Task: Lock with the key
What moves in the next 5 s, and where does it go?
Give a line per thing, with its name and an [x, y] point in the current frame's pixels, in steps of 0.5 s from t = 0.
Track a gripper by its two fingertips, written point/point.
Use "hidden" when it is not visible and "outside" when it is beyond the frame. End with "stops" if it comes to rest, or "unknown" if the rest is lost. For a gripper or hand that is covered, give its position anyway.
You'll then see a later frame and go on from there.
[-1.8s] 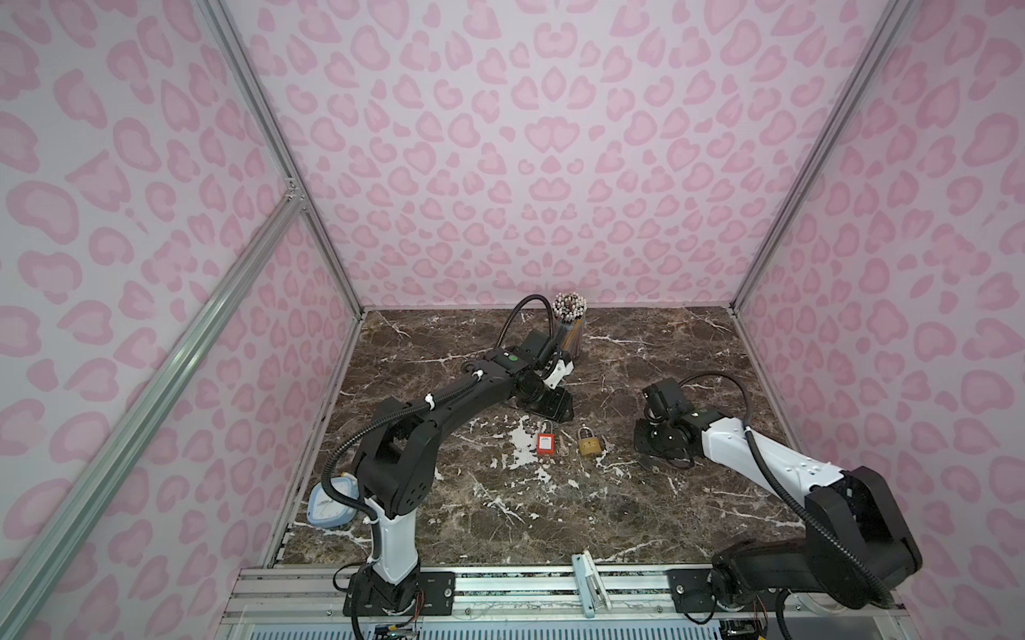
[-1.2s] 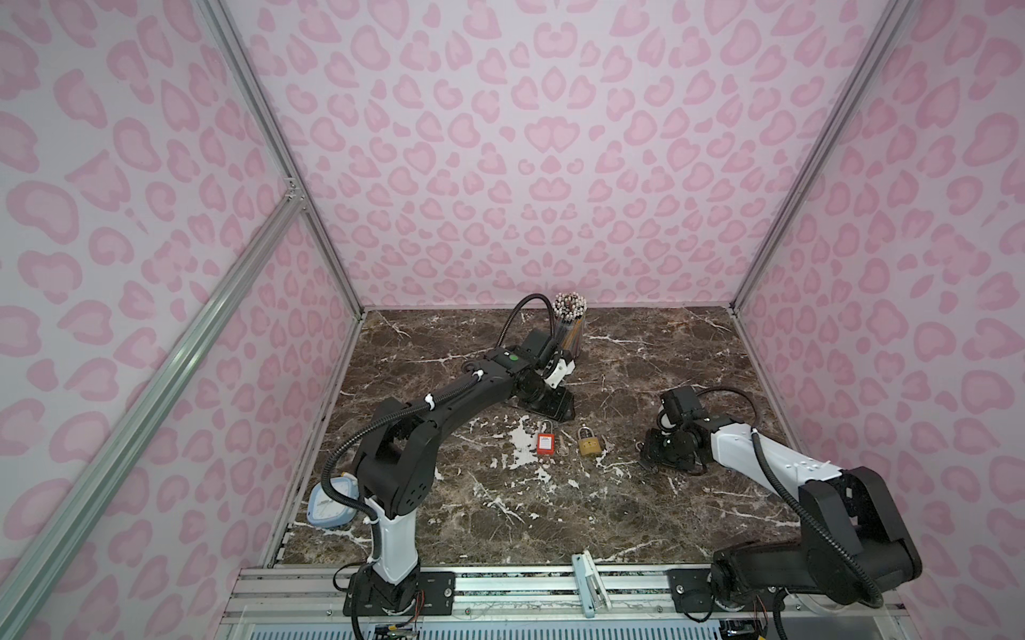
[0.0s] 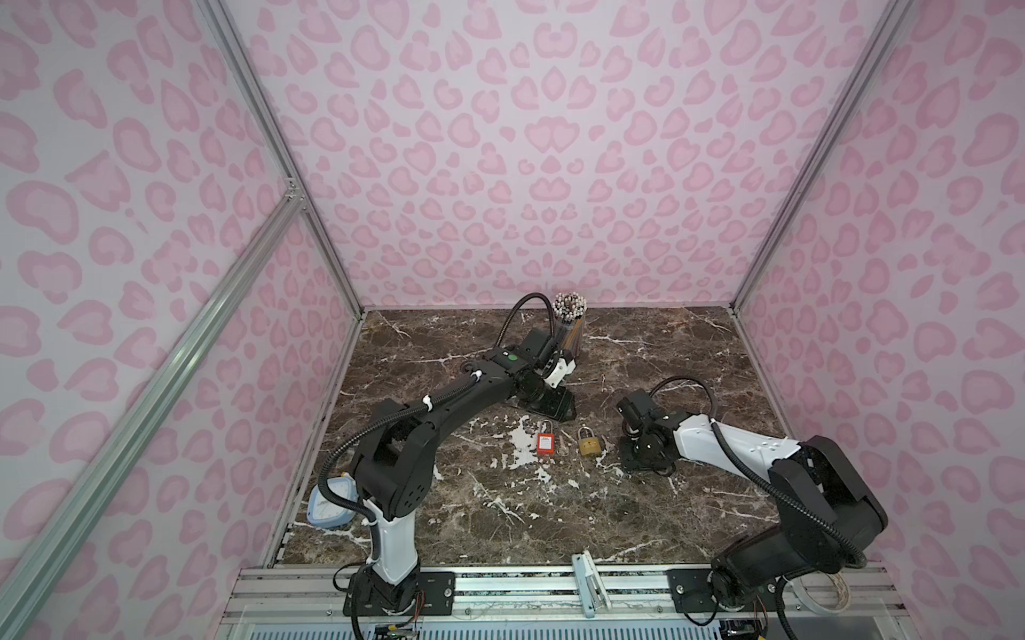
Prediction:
dark grey padlock: [570, 416] [570, 416] [570, 416] [575, 409] [581, 371] [575, 370] hidden hidden hidden [558, 365] [539, 323]
robot's left gripper: [556, 411]/[575, 417] [556, 411]/[576, 417] [556, 410]/[576, 416] [561, 406]/[580, 409] [568, 374]/[585, 372] [562, 371]/[578, 369] [559, 374]/[568, 373] [559, 377]/[567, 377] [563, 380]/[564, 380] [557, 367]/[560, 367] [541, 321]/[544, 321]
robot's right gripper: [623, 462]/[643, 462] [617, 458]/[635, 458] [621, 463]/[636, 461] [624, 453]/[635, 451] [604, 409]/[614, 406] [570, 383]/[578, 378] [557, 388]/[565, 381] [557, 388]/[565, 380] [556, 391]/[564, 382] [561, 389]/[576, 375] [581, 336]/[595, 332]

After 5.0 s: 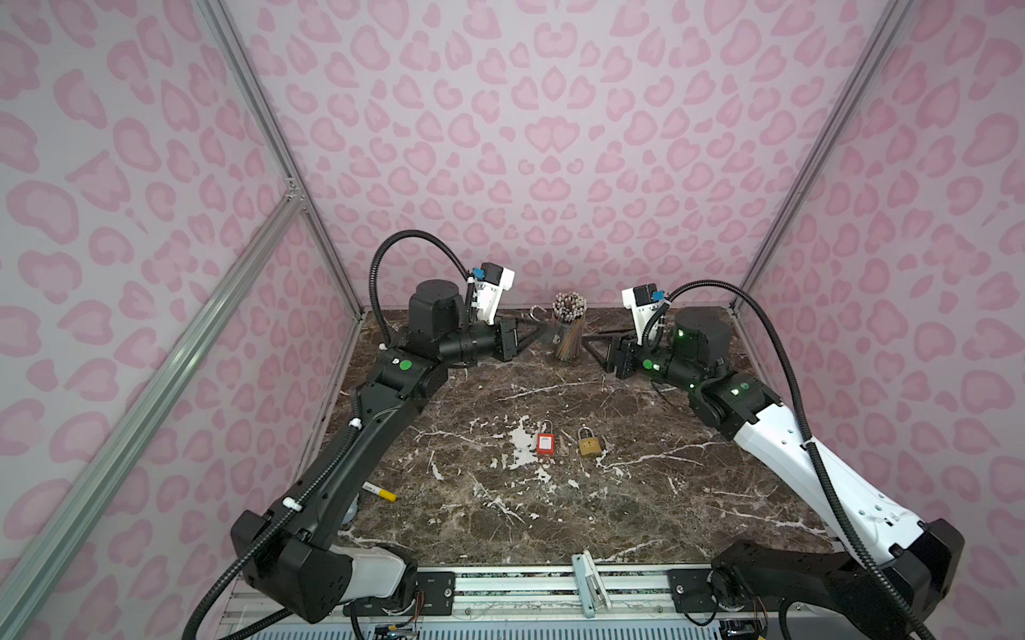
dark grey padlock: [540, 325] [534, 301] [528, 277] [527, 272] [527, 272] [527, 273] [534, 280] [536, 289] stops
small silver key: [556, 339] [554, 315] [553, 291] [551, 284] [551, 283] [551, 284] [555, 290] stops
robot's left gripper: [542, 326]/[545, 326] [531, 278]/[533, 279] [532, 268]/[533, 269] [533, 273]/[534, 274] [531, 272]/[532, 273] [530, 273]/[531, 273] [521, 274]/[526, 275] [512, 272]/[517, 272] [515, 275]/[519, 275] [516, 279]/[520, 278] [518, 285]/[520, 285]
robot's right gripper: [582, 340]/[597, 336] [556, 287]/[562, 286] [540, 277]/[541, 277] [540, 275]/[539, 275] [536, 276]/[536, 277] [536, 279]/[536, 279] [540, 285]/[540, 285] [540, 295]/[541, 295] [538, 302]/[538, 302] [538, 297]/[538, 297] [543, 291]/[543, 291]

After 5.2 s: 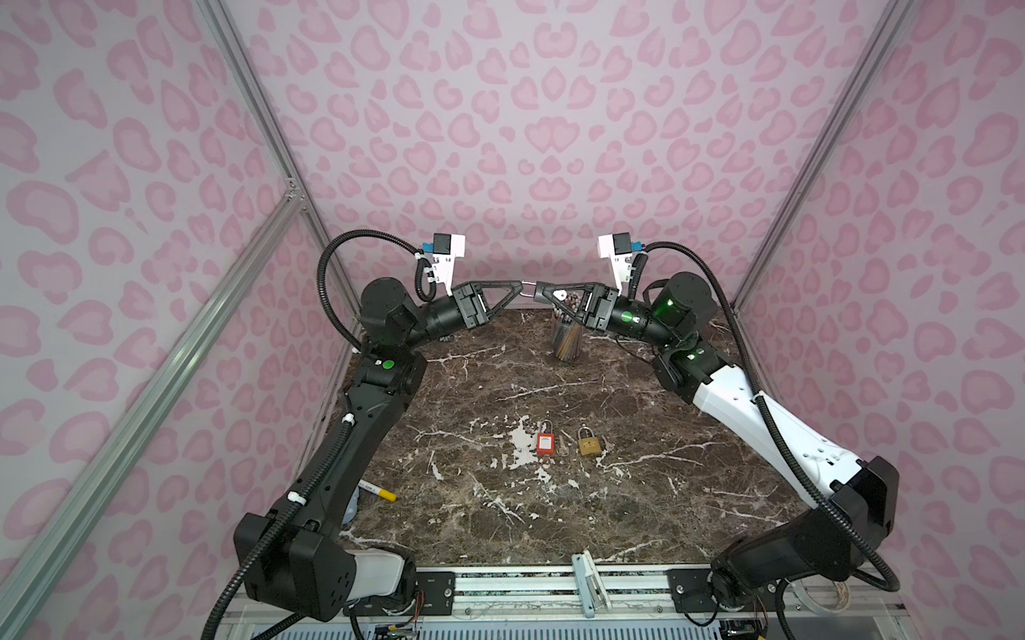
small silver key: [559, 294] [561, 296] [560, 292] [558, 286] [562, 285] [566, 295] [552, 307] [549, 315] stops
robot's right gripper: [545, 290]/[545, 290] [546, 292]/[547, 292] [544, 288]/[544, 288] [542, 281]/[541, 281] [530, 280]/[530, 280] [553, 291]/[552, 291] [536, 301]/[536, 301] [536, 303]/[535, 304] [554, 306]/[553, 307] stops

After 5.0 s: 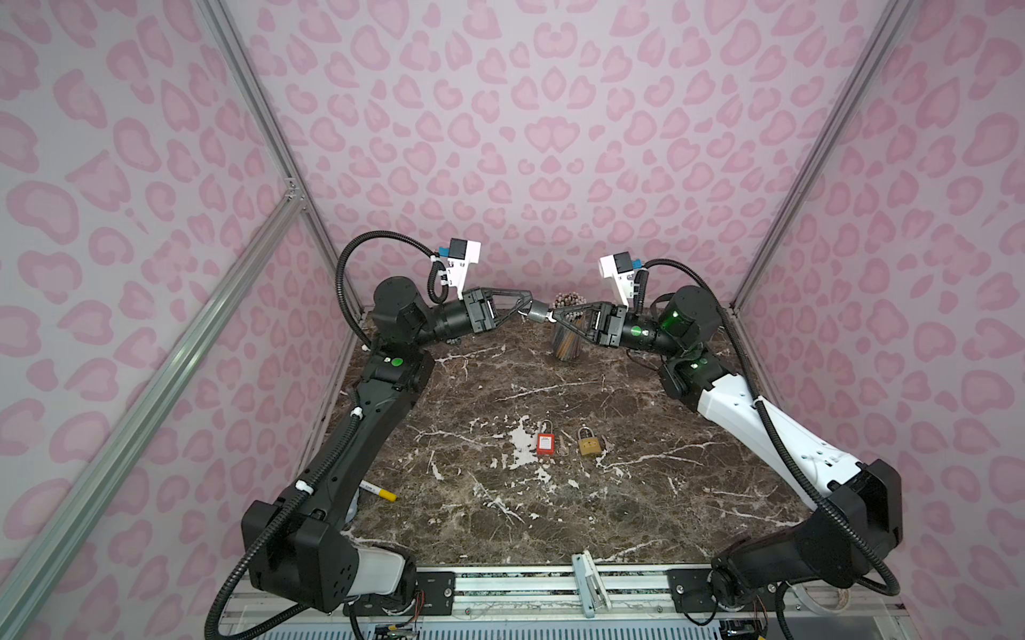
dark grey padlock: [533, 309] [531, 306] [532, 305] [544, 324] [559, 359] [591, 405] [618, 429] [623, 439] stops
small silver key: [549, 317] [554, 319] [571, 333] [600, 359] [626, 386] [642, 379] [657, 371] [662, 373] [663, 375] [664, 380] [664, 401]
robot's left gripper: [529, 295]/[530, 295] [529, 295]/[529, 294] [526, 289]/[526, 288] [534, 297]/[535, 297] [558, 339]/[559, 339] [595, 395]/[596, 395] [623, 419]/[624, 420] [632, 431]/[634, 432] [632, 434]/[634, 434] [628, 432]/[637, 435] [626, 419]/[640, 423]
robot's right gripper: [555, 312]/[555, 312] [560, 315]/[560, 315] [577, 322]/[577, 322] [608, 372]/[609, 373] [627, 392]/[627, 392] [649, 379]/[649, 379] [664, 372]/[665, 373] [670, 376]/[670, 376] [672, 377]/[672, 377] [672, 378]/[672, 379] [669, 394]/[669, 395]

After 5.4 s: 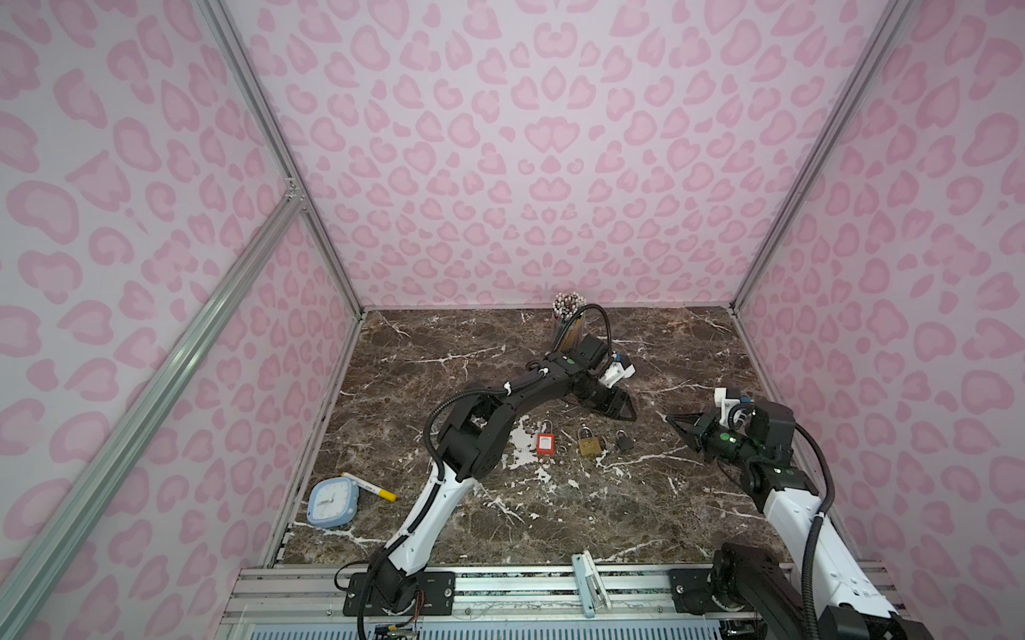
small silver key: [663, 418] [652, 440] [644, 443] [643, 439] [641, 442] hidden hidden hidden hidden hidden hidden
robot's left gripper: [621, 414]/[635, 418] [601, 395]/[617, 400] [594, 397]/[610, 402] [592, 398]/[609, 402] [592, 397]/[608, 402] [577, 387]/[605, 396] [474, 356]/[513, 352] [391, 388]/[434, 374] [364, 415]/[406, 398] [394, 396]/[434, 393] [388, 394]/[427, 388]
robot's right gripper: [668, 417]/[668, 417] [653, 441]/[653, 441] [644, 444]/[644, 444] [643, 437]/[644, 437] [642, 442]/[644, 446] [655, 414]/[677, 437] [695, 418]/[731, 439] [720, 418]/[760, 440] [703, 412]/[744, 429] [676, 400]/[718, 405] [681, 386]/[722, 392]

